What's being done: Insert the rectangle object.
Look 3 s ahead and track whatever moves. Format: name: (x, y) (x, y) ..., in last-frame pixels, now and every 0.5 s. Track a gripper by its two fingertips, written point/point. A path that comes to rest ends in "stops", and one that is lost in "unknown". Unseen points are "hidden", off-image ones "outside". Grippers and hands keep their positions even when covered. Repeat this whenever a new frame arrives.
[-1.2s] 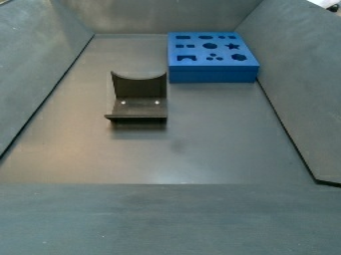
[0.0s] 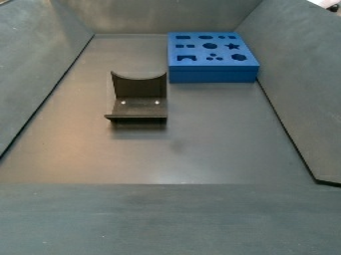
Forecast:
light blue rectangular peg: hidden hidden (183, 3) (184, 7) (184, 13) (184, 16) (184, 18)
robot gripper: outside outside outside (188, 1)/(184, 0) (187, 7)/(184, 5) (186, 14)/(184, 11) (186, 16)/(184, 13)

